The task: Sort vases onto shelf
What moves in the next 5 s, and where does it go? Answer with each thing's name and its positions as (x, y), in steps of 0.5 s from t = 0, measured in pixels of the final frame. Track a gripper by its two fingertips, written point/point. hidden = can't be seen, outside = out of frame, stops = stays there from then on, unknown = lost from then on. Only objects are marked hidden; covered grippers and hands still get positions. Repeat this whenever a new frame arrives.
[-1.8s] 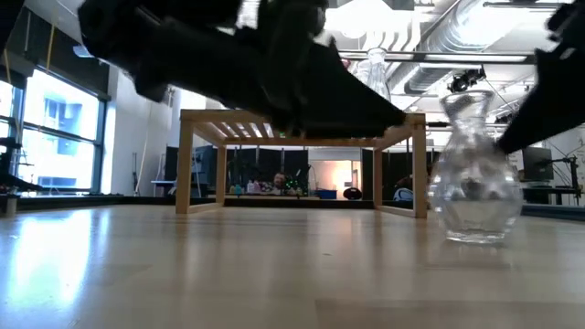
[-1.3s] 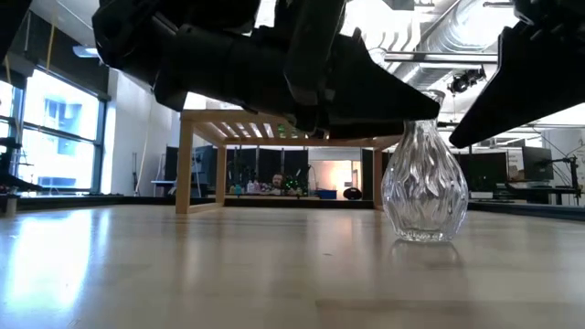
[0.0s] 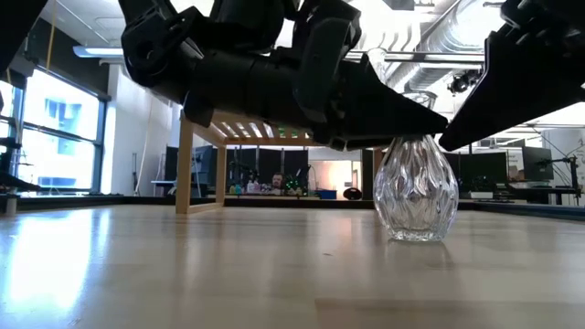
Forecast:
clear textured glass vase: (416, 170) (398, 140) (265, 53) (240, 74) (233, 84) stops
robot's left gripper: (433, 137)/(443, 130) (420, 114)/(427, 109) (284, 30)/(290, 25) (248, 54)/(254, 52) (241, 72)/(248, 70) (238, 75)/(249, 72) (239, 68)/(252, 63) (219, 41)/(231, 34) outside outside outside
robot's right gripper: (437, 144)/(437, 144) (435, 142)/(435, 142) (446, 132)/(446, 132) (446, 132)/(446, 132) (446, 132)/(446, 132) (446, 132)/(446, 132) (446, 133)/(446, 132) (449, 135)/(449, 135) (409, 159)/(409, 159) (315, 154)/(315, 154) (367, 92)/(367, 92)

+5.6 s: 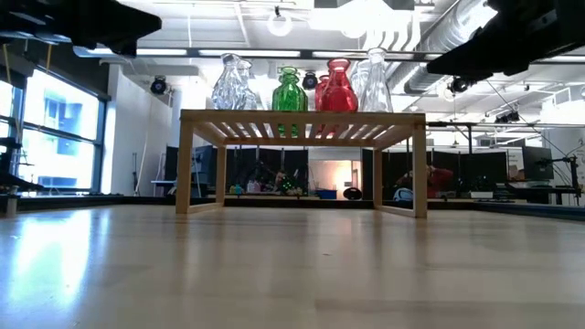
robot's left gripper: (160, 21)/(160, 21) (140, 25)/(140, 25) (131, 28)/(130, 28) (122, 45)/(121, 45) (138, 62)/(138, 62) (151, 74)/(151, 74) (156, 93)/(156, 93) (160, 101)/(160, 101) stops
robot's right gripper: (427, 66)/(427, 66) (451, 83)/(451, 83) (461, 55)/(461, 55) (459, 56)/(459, 56) (449, 66)/(449, 66) (445, 73)/(445, 73) (442, 101)/(442, 101) stops

